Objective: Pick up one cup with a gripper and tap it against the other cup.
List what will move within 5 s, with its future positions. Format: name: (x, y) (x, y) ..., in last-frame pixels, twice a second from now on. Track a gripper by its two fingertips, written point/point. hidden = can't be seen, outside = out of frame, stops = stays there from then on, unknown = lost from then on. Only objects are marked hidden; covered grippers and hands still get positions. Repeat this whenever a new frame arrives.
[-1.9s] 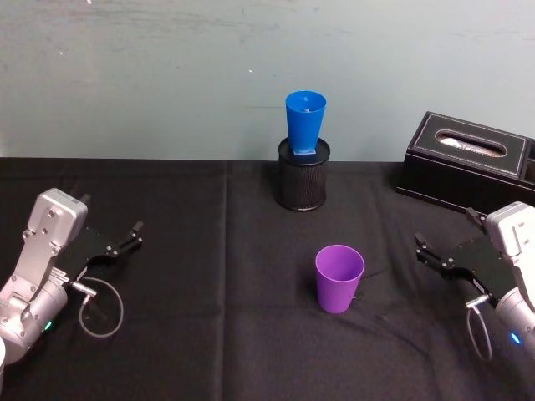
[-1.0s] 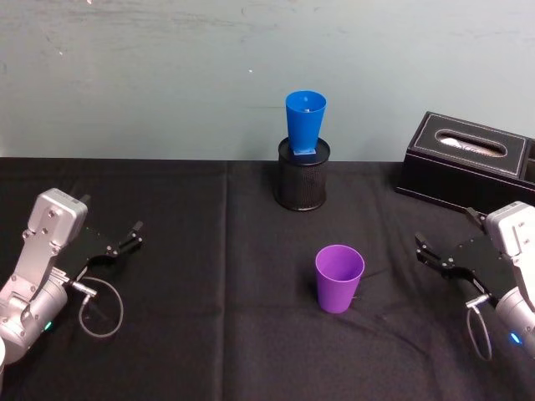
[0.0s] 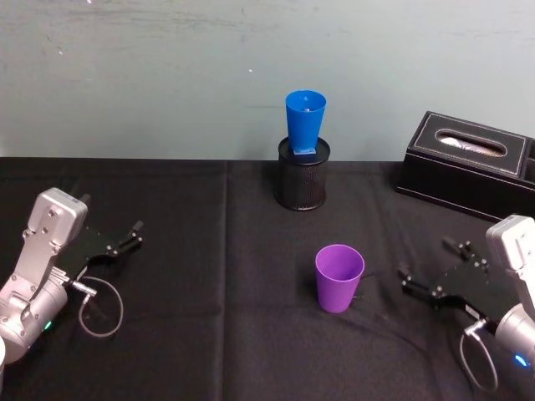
robot's right gripper: (401, 272)/(444, 244) (378, 301)/(412, 269) (351, 307)/(383, 270) (338, 305)/(369, 268) (327, 295)/(360, 260) (316, 292)/(348, 258) (316, 289)/(350, 254) (316, 289)/(350, 255) (320, 284)/(345, 258) stops

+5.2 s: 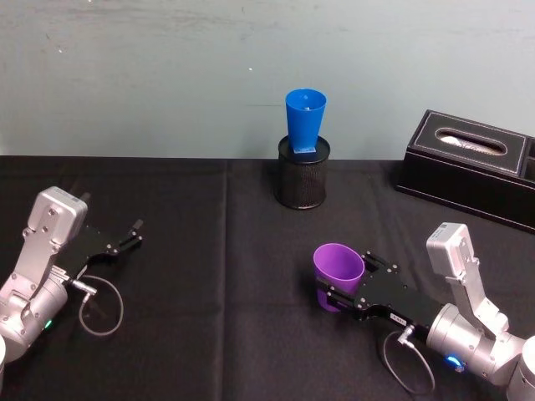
purple plastic cup: (337, 276) (334, 276) (332, 276) (335, 259) (341, 229) (343, 213) (343, 211) (343, 211) (340, 205) (336, 197) (333, 177)
robot's right gripper: (320, 284)/(344, 259) (320, 284)/(344, 259) (315, 282)/(339, 256) (319, 261)/(345, 236) (323, 229)/(350, 202) (323, 217)/(350, 191) (323, 218)/(350, 191) (323, 218)/(350, 191) (323, 218)/(350, 191) (320, 216)/(347, 189) (314, 176)/(340, 154)

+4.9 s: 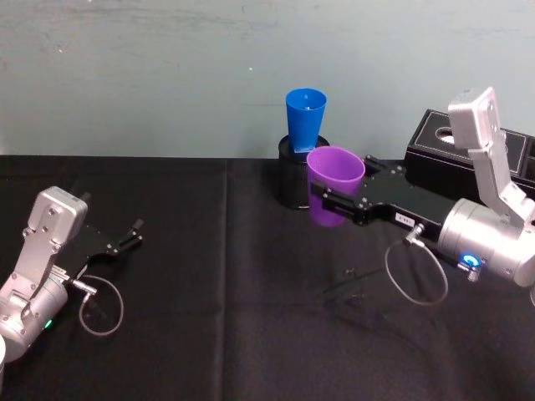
purple plastic cup: (333, 185) (333, 149) (328, 126) (324, 118) (319, 111) (315, 104) (314, 102) (314, 100) (313, 98) (313, 99) (311, 94)
robot's right gripper: (314, 186)/(340, 162) (313, 147)/(340, 128) (310, 124)/(337, 106) (305, 115)/(331, 98) (301, 109)/(327, 92) (297, 104)/(323, 88) (297, 102)/(323, 86) (295, 100)/(321, 85) (295, 98)/(322, 83) (296, 98)/(322, 83) (294, 94)/(320, 79)

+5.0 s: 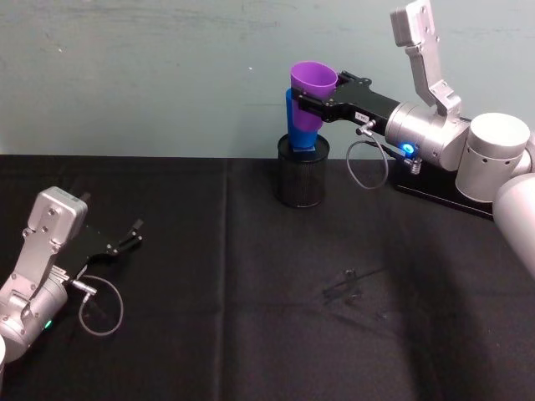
purple plastic cup: (311, 94) (313, 94) (311, 99) (308, 106) (304, 120) (312, 140) (317, 162) (322, 184) (326, 204) (325, 215) (324, 216)
robot's right gripper: (294, 94)/(320, 79) (295, 93)/(321, 78) (294, 99)/(320, 84) (291, 106)/(316, 90) (286, 123)/(312, 105) (295, 143)/(320, 123) (305, 166)/(330, 144) (309, 189)/(334, 166) (308, 211)/(332, 187) (307, 221)/(331, 197) (307, 221)/(332, 197)

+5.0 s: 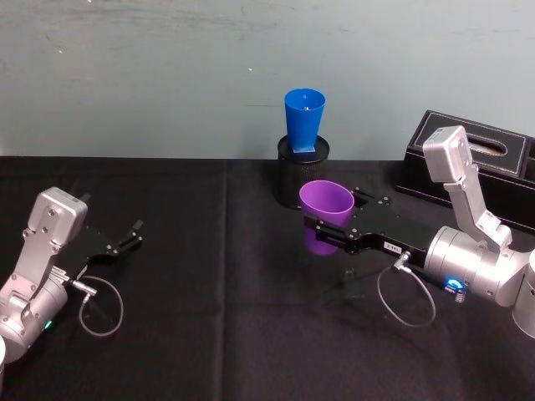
purple plastic cup: (324, 216) (324, 216) (324, 216) (320, 243) (317, 261) (315, 270) stops
robot's right gripper: (307, 221)/(332, 197) (307, 220)/(332, 196) (307, 221)/(331, 197) (302, 250)/(325, 224) (300, 270)/(322, 244) (299, 278)/(320, 252) (298, 280)/(320, 252) (295, 284)/(325, 248) (319, 229)/(358, 197) (389, 222)/(439, 212) (386, 224)/(436, 214)

